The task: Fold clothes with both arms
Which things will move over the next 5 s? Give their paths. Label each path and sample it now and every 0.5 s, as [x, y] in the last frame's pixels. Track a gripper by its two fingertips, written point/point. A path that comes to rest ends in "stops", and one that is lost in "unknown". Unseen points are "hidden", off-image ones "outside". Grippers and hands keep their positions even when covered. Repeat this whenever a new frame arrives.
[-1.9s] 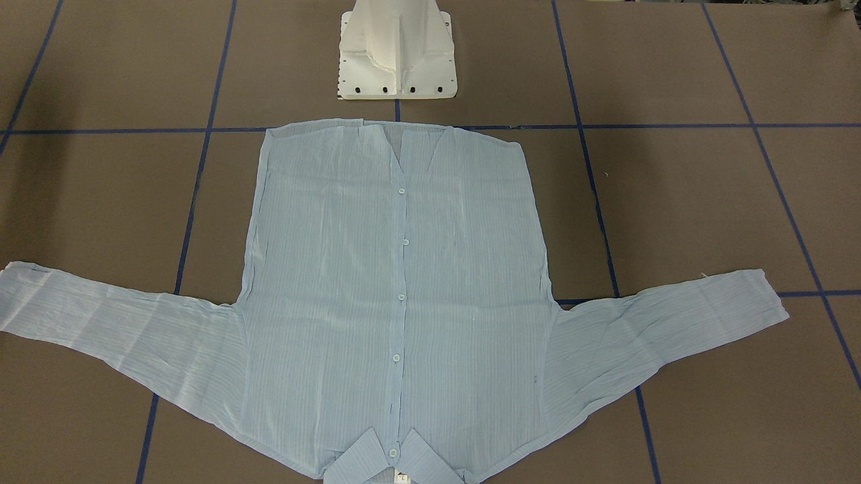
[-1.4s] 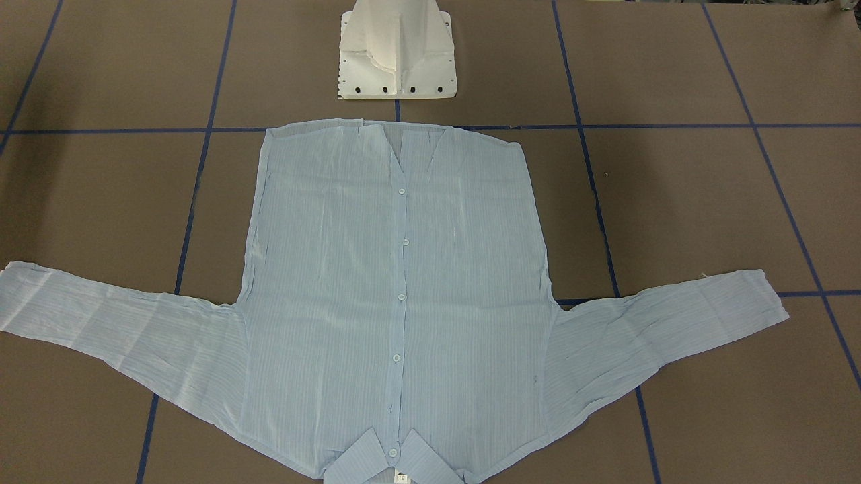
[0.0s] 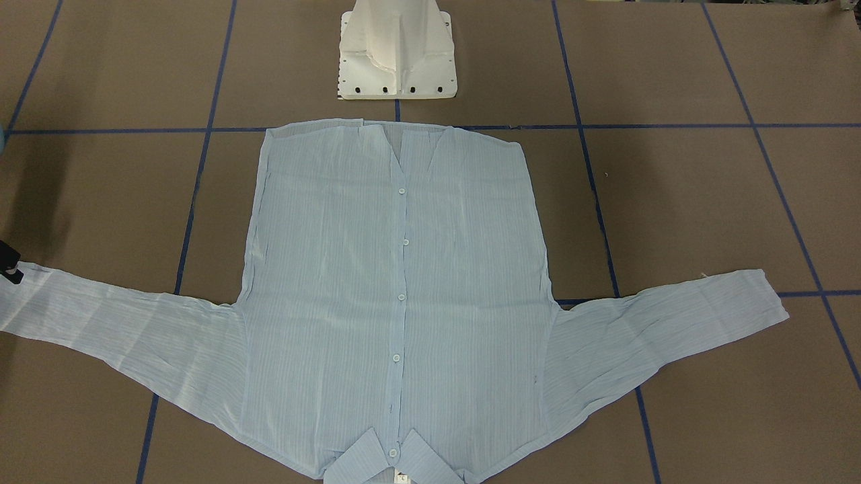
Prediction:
light blue button-up shirt: [391, 313] [391, 313] [391, 313] [391, 313] [391, 313] [396, 313] [407, 312] [418, 311] [426, 311] stops
robot's right gripper: [18, 281]/outside [21, 281]/outside [21, 280]/outside [17, 281]/[5, 282] [11, 282]/[11, 282] [47, 294]/[47, 294] [235, 294]/[235, 294] [353, 279]/[352, 279] [419, 269]/[419, 269] [447, 266]/[443, 267] [488, 263]/[447, 274]

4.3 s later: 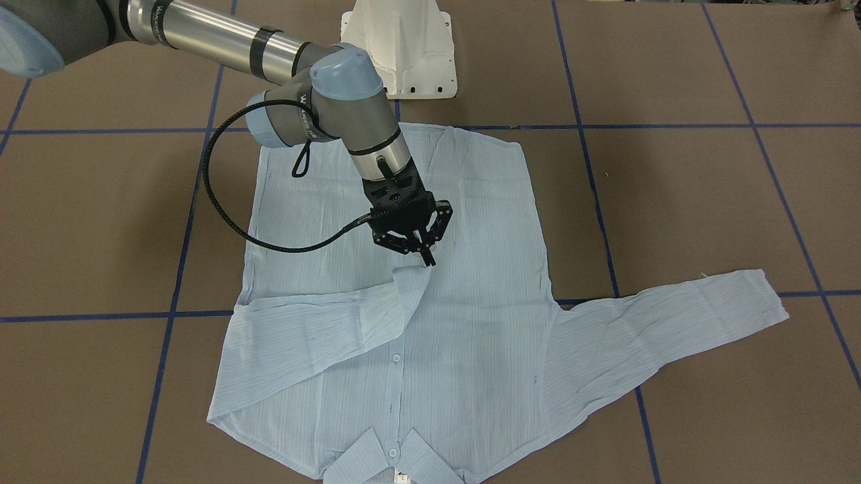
robot's right gripper: [436, 264]/[435, 265] [481, 266]/[455, 274] [470, 274]/[419, 286] [426, 290]/[377, 300] [424, 287]/[376, 296] [436, 287]/[390, 295] [481, 275]/[437, 285] [517, 255]/[469, 267] [468, 284]/[413, 291] [321, 323]/[256, 337] [155, 311]/[89, 332]

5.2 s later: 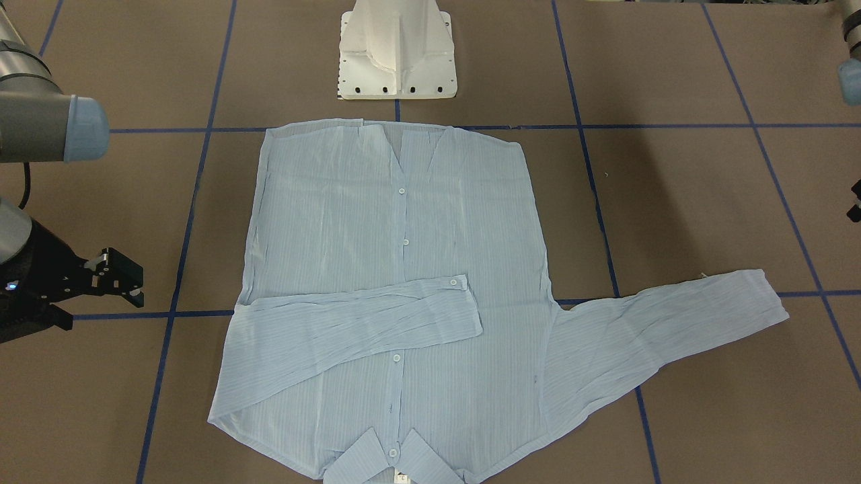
light blue button-up shirt: [428, 311] [428, 311] [428, 311] [428, 311] [428, 311] [428, 311] [427, 311] [427, 311] [419, 310] [408, 309] [397, 308]
robot's left gripper: outside/[850, 220] [846, 236]/[803, 235] [820, 255]/[777, 253] [790, 269]/[749, 266] [773, 271]/[738, 268] [766, 277]/[739, 275] [766, 278]/[740, 277] [750, 277]/[750, 277] [726, 274]/[726, 274] [613, 264]/[613, 264] [477, 242]/[476, 242]
robot's right gripper: [139, 301]/[73, 323] [110, 287]/[44, 306] [90, 273]/[25, 291] stops

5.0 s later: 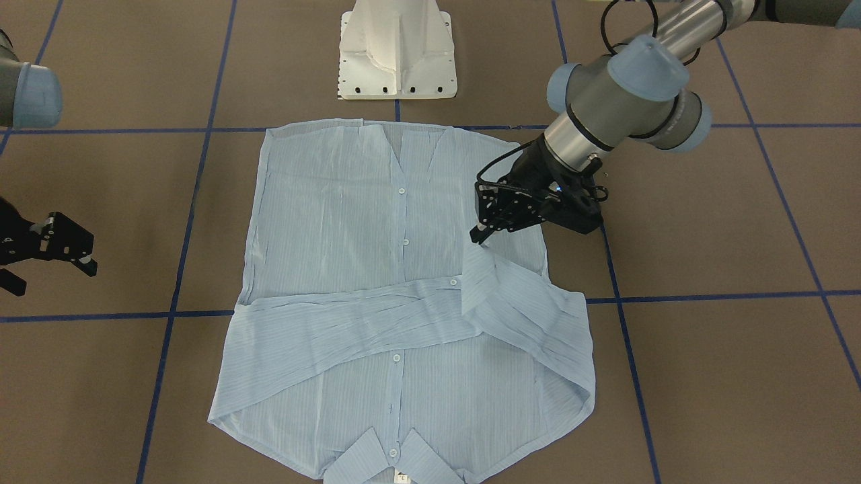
robot's left gripper: [474, 241]/[473, 241] [400, 245]/[399, 245] [369, 245]/[368, 245] [341, 230]/[320, 225] [366, 216]/[322, 204] [438, 179]/[394, 167] [504, 154]/[461, 145] [525, 147]/[484, 146] [528, 150]/[490, 150] [532, 152]/[495, 149] [529, 157]/[499, 156]
robot's right gripper: [93, 272]/[27, 290] [93, 272]/[28, 290] [95, 270]/[29, 288] [95, 270]/[30, 288] [121, 258]/[58, 272] [202, 199]/[147, 207] [271, 133]/[223, 137] [293, 115]/[247, 119] stops

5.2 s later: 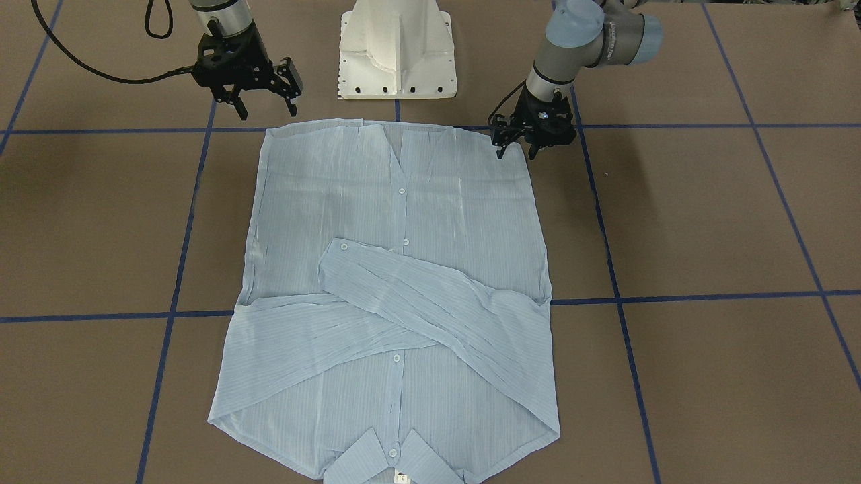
light blue button-up shirt: [393, 307] [393, 307] [393, 307] [392, 307] [392, 307] [391, 307] [391, 307] [391, 307] [391, 288] [391, 262] [391, 233]
robot's left gripper: [529, 159]/[500, 158] [520, 160]/[504, 159] [512, 157]/[512, 157] [508, 154]/[508, 154] [504, 151]/[504, 151] [502, 148]/[502, 148] [502, 148]/[502, 148] [502, 148]/[502, 148] [504, 129]/[504, 129] [499, 62]/[499, 62] [495, 65]/[495, 65]
robot's right gripper: [294, 115]/[248, 119] [294, 115]/[248, 119] [293, 115]/[248, 119] [287, 117]/[243, 120] [282, 126]/[244, 129] [279, 133]/[254, 135] [279, 134]/[257, 136] [270, 135]/[270, 135] [265, 117]/[265, 117] [250, 45]/[250, 45] [261, 45]/[261, 45]

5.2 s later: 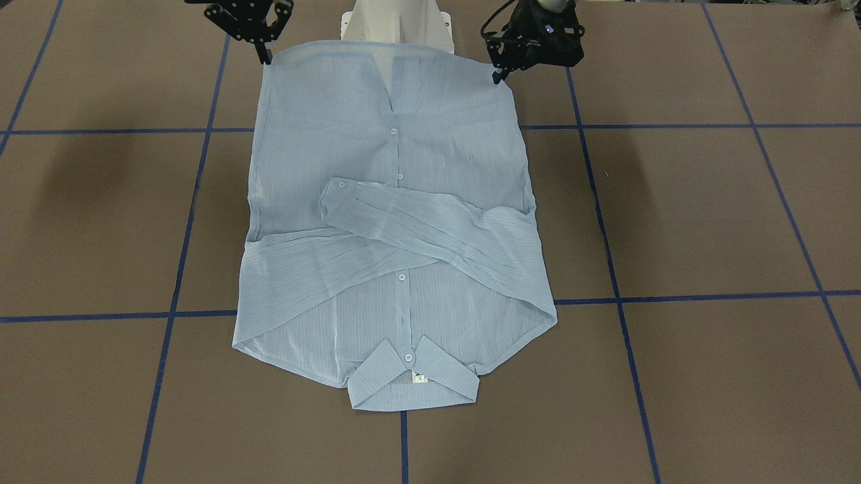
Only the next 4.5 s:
light blue button-up shirt: [391, 225] [393, 265] [394, 277] [394, 284] stops
robot's left gripper: [496, 85]/[496, 85] [509, 148]/[509, 148] [522, 208]/[522, 208] [529, 266]/[529, 266] [543, 297]/[543, 297] [548, 302]/[548, 302] [545, 287]/[534, 287] [555, 245]/[509, 240] [543, 214]/[501, 208] [532, 204]/[499, 199]
robot's right gripper: [268, 64]/[268, 64] [271, 140]/[271, 140] [261, 227]/[261, 227] [252, 277]/[252, 277] [237, 294]/[237, 294] [227, 301]/[227, 301] [242, 304]/[210, 302] [260, 289]/[204, 287] stops

